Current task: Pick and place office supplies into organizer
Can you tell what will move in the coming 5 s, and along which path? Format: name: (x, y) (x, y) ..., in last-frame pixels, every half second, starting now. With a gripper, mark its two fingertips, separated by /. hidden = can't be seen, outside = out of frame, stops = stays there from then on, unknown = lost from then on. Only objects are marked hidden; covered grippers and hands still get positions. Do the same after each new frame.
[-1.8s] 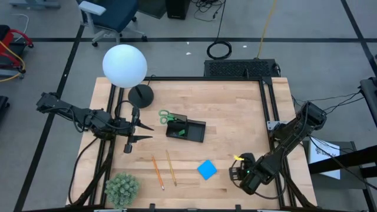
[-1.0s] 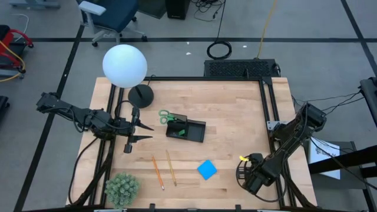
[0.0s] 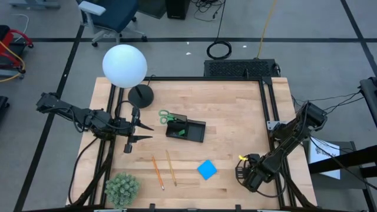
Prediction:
black pen: hidden hidden hidden hidden hidden hidden hidden hidden (219, 146) (209, 134) (203, 122)
robot's right gripper: (249, 173)/(254, 173) (247, 173)/(253, 173) (248, 172)/(253, 172) (248, 173)/(253, 172) (250, 171)/(254, 170) (252, 171)/(252, 171) (247, 169)/(248, 169) (236, 157)/(236, 157) (219, 143)/(219, 142) (208, 134)/(208, 133) (201, 123)/(201, 122)

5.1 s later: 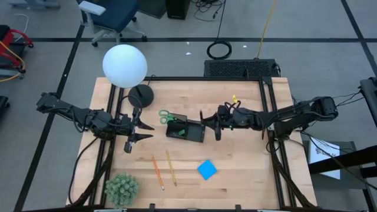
black pen: (201, 120) (201, 112) (191, 114) (181, 114) (181, 117) (181, 117) (180, 120) stops
robot's left gripper: (154, 130)/(153, 136) (155, 124)/(155, 130) (162, 124)/(162, 130) (163, 124)/(163, 130) (163, 123)/(163, 129) (163, 123)/(163, 129) (163, 123)/(163, 129) (163, 123)/(163, 129) (163, 129)/(162, 134) (161, 136)/(159, 142) (156, 146)/(153, 152)
robot's right gripper: (201, 121)/(201, 120) (200, 110)/(200, 110) (190, 111)/(190, 110) (180, 112)/(180, 111) (180, 114)/(180, 113) (180, 115)/(180, 114) (180, 118)/(180, 115) (179, 118)/(180, 112) (179, 119)/(179, 112) (182, 125)/(182, 119) (183, 139)/(182, 133)

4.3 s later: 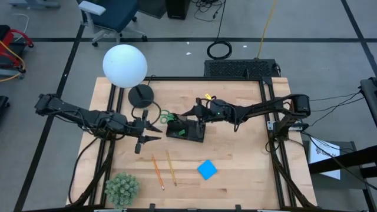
robot's left gripper: (162, 132)/(161, 138) (158, 143)/(156, 148) (156, 151)/(153, 156) (157, 160)/(153, 164) (156, 165)/(152, 169) (156, 166)/(152, 169) (158, 166)/(154, 168) (158, 166)/(154, 169) (157, 169)/(153, 171) (156, 172)/(155, 172) (156, 171)/(156, 172)
robot's right gripper: (181, 121)/(181, 115) (182, 134)/(181, 128) (183, 140)/(182, 133) stops

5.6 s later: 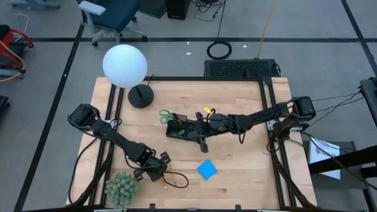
orange pencil: (160, 173) (159, 172) (158, 165) (164, 158) (166, 150) (166, 135) (165, 120) (171, 114) (175, 114) (179, 114) (183, 115)
robot's left gripper: (157, 171)/(157, 171) (156, 172)/(156, 172) (160, 165)/(160, 165) (163, 157)/(163, 157) (168, 150)/(168, 150) (167, 135)/(167, 135) (166, 120)/(166, 120) (171, 114)/(171, 114) (176, 114)/(176, 114) (181, 114)/(181, 114) (184, 116)/(184, 116)
robot's right gripper: (184, 138)/(184, 132) (184, 138)/(184, 132) (184, 133)/(184, 127) (187, 130)/(188, 124) (188, 130)/(189, 124) (192, 132)/(193, 126) stops

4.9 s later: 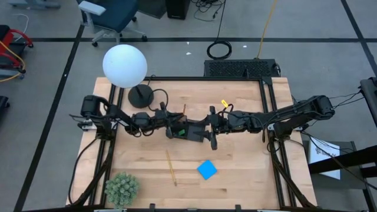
robot's left gripper: (184, 115)/(184, 115) (184, 116)/(184, 116) (184, 117)/(184, 117) (184, 116)/(185, 119) (184, 118)/(185, 122) (182, 117)/(183, 121) (178, 125)/(178, 129) (175, 135)/(174, 139) (171, 149)/(168, 152) (172, 162)/(169, 164) (171, 170)/(168, 171)

